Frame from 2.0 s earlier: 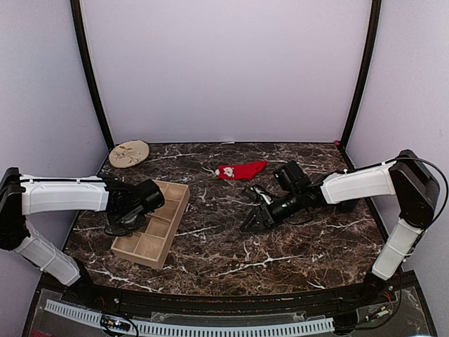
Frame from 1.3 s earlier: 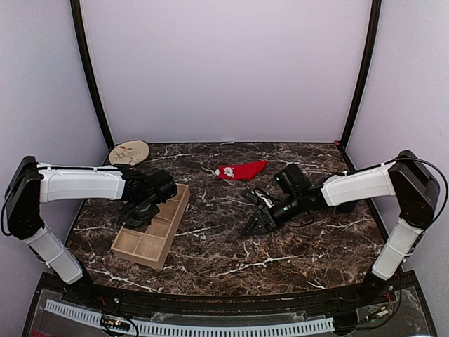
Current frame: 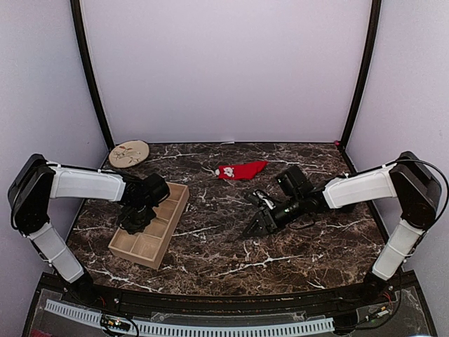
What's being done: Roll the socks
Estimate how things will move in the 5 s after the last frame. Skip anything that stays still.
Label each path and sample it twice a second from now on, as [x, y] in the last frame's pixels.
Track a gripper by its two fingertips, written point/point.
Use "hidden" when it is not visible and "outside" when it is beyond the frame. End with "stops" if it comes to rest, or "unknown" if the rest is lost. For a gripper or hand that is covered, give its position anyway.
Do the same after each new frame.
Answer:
red sock: [241, 170] [241, 170] [241, 170] [241, 170] [241, 170] [241, 170] [241, 170] [241, 170] [241, 170] [239, 189] [236, 214]
rolled brown sock: hidden hidden hidden [141, 222] [141, 222] [141, 222] [141, 222] [138, 220] [138, 210] [145, 198] [151, 192]
wooden compartment tray: [150, 224] [151, 224] [154, 224] [154, 224] [154, 224] [154, 224] [154, 224] [152, 222] [151, 213] [158, 202] [164, 196]
robot's left gripper: [136, 226]/[138, 225] [136, 227]/[143, 221] [135, 227]/[146, 219] [135, 217]/[146, 208] [162, 188]/[174, 186] [188, 197]/[200, 200] [179, 210]/[190, 216] [177, 212]/[181, 213] [180, 205]/[182, 206] [186, 198]/[188, 198] [190, 188]/[195, 191]
robot's right gripper: [244, 235]/[250, 234] [243, 234]/[249, 233] [239, 233]/[245, 232] [236, 232]/[243, 232] [236, 218]/[244, 216] [245, 184]/[256, 186] [239, 163]/[249, 167] [239, 164]/[250, 167] [241, 166]/[252, 168] [243, 181]/[254, 181] [235, 213]/[248, 211]

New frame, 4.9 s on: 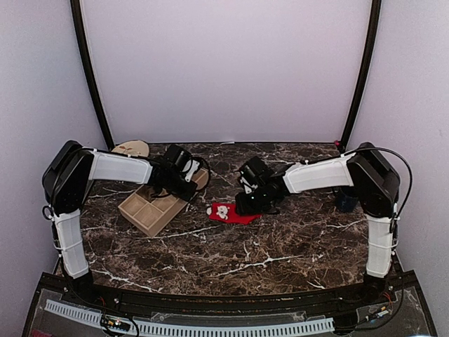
red sock: [236, 213] [235, 217] [235, 217] [235, 217] [237, 217] [239, 204] [241, 195] [244, 229] [247, 243] [246, 251] [246, 251]
robot's left gripper: [190, 190]/[194, 192] [185, 170]/[195, 176] [201, 198]/[210, 203] [201, 212]/[212, 215] [205, 214]/[214, 217] [217, 215]/[217, 215] [234, 162]/[235, 162] [231, 249]/[231, 249] [232, 245]/[231, 261] [228, 234]/[230, 252] [226, 239]/[231, 254]
robot's right gripper: [236, 211]/[249, 209] [230, 201]/[243, 199] [237, 187]/[252, 186] [250, 198]/[264, 198] [250, 199]/[264, 198] [251, 202]/[266, 201] [264, 196]/[278, 197] [268, 195]/[281, 197] [257, 203]/[271, 204] [249, 218]/[262, 216] [248, 219]/[261, 216]

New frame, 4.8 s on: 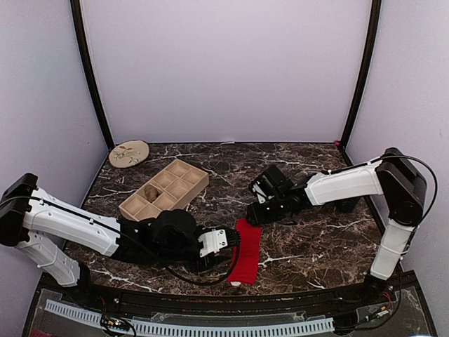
red sock: [246, 251] [246, 251] [244, 246] [241, 232] stops
robot's left gripper: [228, 242]/[231, 257] [220, 224]/[235, 250] [214, 229]/[228, 250] [213, 233]/[227, 254] [208, 207]/[226, 236] [187, 196]/[209, 223] [180, 200]/[202, 222] [172, 195]/[197, 213] [166, 197]/[191, 213] [164, 200]/[190, 215] [164, 200]/[189, 215]
robot's right gripper: [247, 219]/[260, 216] [249, 224]/[262, 220] [246, 220]/[258, 215] [242, 205]/[254, 200] [243, 179]/[270, 172] [248, 180]/[266, 174] [246, 231]/[261, 217] [247, 257]/[257, 238] [245, 264]/[253, 244] [246, 262]/[251, 242] [246, 257]/[248, 245]

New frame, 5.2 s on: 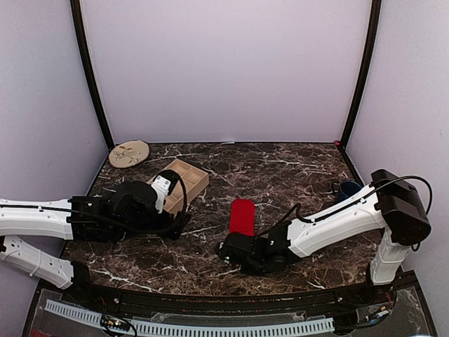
robot's left gripper: [165, 201]/[190, 216] [172, 205]/[196, 222] [184, 212]/[204, 231] [199, 224]/[213, 247] [217, 222]/[229, 248] [225, 224]/[235, 250] [229, 217]/[239, 241] [226, 219]/[236, 241] [225, 219]/[237, 239] [224, 220]/[236, 239] [224, 222]/[236, 240]
robot's right gripper: [247, 254]/[247, 250] [244, 249]/[245, 248] [242, 246]/[243, 245] [240, 247]/[241, 247] [248, 248]/[249, 248] [251, 246]/[251, 246] [251, 245]/[251, 245] [250, 243]/[250, 244] [250, 244]/[253, 245] [251, 240]/[257, 241] [264, 235]/[271, 235]

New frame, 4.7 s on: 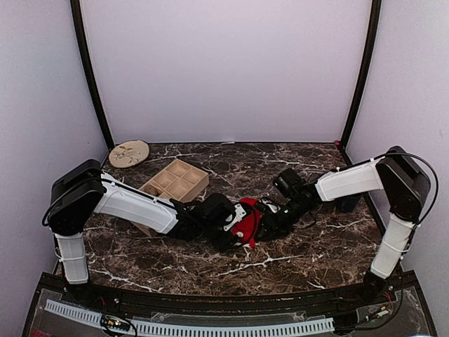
robot's left gripper: [224, 221]/[237, 239] [225, 224]/[237, 241] [226, 226]/[237, 240] [227, 227]/[237, 240] [229, 227]/[237, 238] [230, 228]/[238, 238] [230, 228]/[238, 238] [228, 225]/[239, 237] [221, 223]/[234, 233] [206, 228]/[221, 238] [200, 227]/[215, 239]
robot's right gripper: [255, 239]/[263, 239] [268, 229]/[276, 227] [258, 240]/[267, 233] [252, 252]/[259, 241] [250, 255]/[255, 243] [250, 248]/[254, 237] [253, 242]/[253, 242] [252, 244]/[252, 244] [248, 248]/[248, 248] [246, 245]/[246, 245] [243, 249]/[243, 249]

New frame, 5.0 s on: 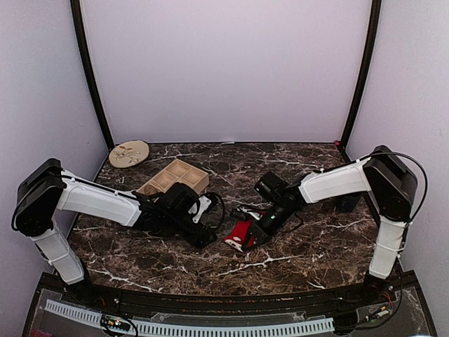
robot's left gripper: [201, 226]/[216, 239] [213, 222]/[227, 239] [218, 224]/[229, 244] [218, 223]/[225, 245] [227, 237]/[227, 253] [231, 225]/[232, 240] [229, 226]/[229, 239] [230, 230]/[230, 235] [231, 236]/[231, 237] [235, 242]/[234, 243] [233, 252]/[233, 253]
robot's right gripper: [243, 249]/[243, 249] [242, 254]/[242, 254] [240, 245]/[240, 245] [241, 243]/[241, 243] [241, 242]/[241, 242] [241, 241]/[241, 241] [241, 241]/[241, 241] [241, 241]/[241, 241] [243, 244]/[243, 244] [250, 250]/[253, 251] [253, 241]/[258, 243]

